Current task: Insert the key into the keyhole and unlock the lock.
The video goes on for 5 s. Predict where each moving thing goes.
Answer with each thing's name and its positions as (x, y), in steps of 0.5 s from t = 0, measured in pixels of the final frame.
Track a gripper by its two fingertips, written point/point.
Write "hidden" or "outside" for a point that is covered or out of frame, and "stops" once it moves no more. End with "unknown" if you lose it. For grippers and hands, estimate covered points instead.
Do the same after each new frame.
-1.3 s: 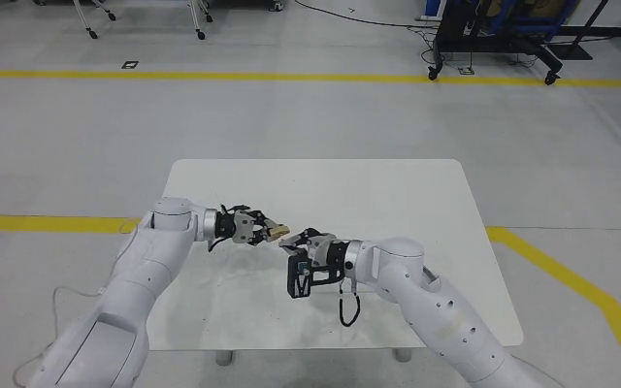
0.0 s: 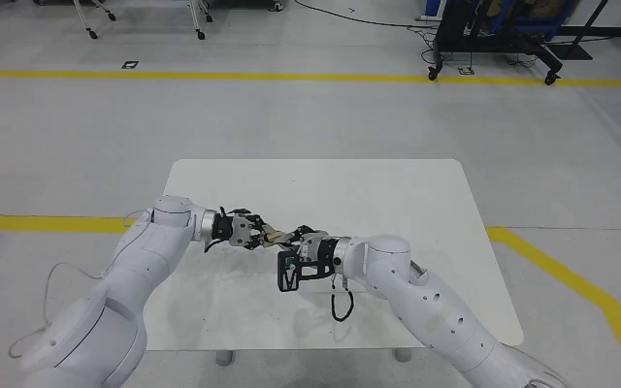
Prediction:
brass padlock: (273, 236) (271, 232) (268, 209) (266, 199) (267, 205) (267, 205) (266, 202) stops
small silver key with ring: (284, 243) (283, 238) (277, 215) (274, 207) (272, 217) (271, 218) (270, 214) (270, 210) (271, 210) stops
robot's left gripper: (283, 235)/(283, 235) (282, 235)/(282, 234) (273, 201)/(273, 200) (272, 188)/(272, 188) (276, 198)/(276, 198) (276, 202)/(276, 202) (270, 191)/(270, 190) (272, 193)/(272, 193) (273, 195)/(273, 194) (273, 195)/(273, 195) (269, 190)/(269, 190)
robot's right gripper: (278, 241)/(278, 240) (276, 239)/(276, 236) (280, 267)/(282, 210) (284, 281)/(285, 225) (276, 228)/(276, 227) (274, 217)/(274, 216) (271, 229)/(273, 221) (266, 233)/(270, 210) (268, 225)/(272, 205) (270, 210)/(271, 209) (273, 207)/(273, 206)

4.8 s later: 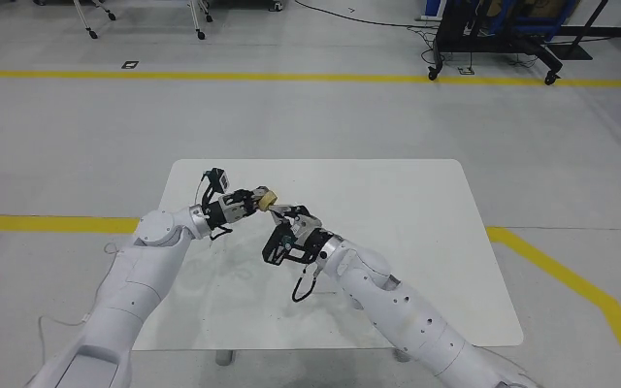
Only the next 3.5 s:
brass padlock: (265, 199) (268, 198) (264, 200) (276, 211) (308, 240) (320, 251) stops
small silver key with ring: (273, 210) (278, 206) (272, 212) (279, 226) (312, 255) (324, 265) stops
robot's left gripper: (272, 192)/(272, 191) (269, 192)/(269, 192) (267, 191)/(267, 191) (273, 195)/(273, 195) (319, 237)/(319, 237) (310, 246)/(325, 237) (287, 217)/(302, 195) (245, 179)/(261, 174)
robot's right gripper: (270, 206)/(270, 205) (278, 205)/(278, 205) (280, 208)/(281, 205) (306, 241)/(328, 178) (306, 242)/(328, 178) (306, 242)/(328, 178) (308, 240)/(331, 176) (350, 207)/(384, 153)

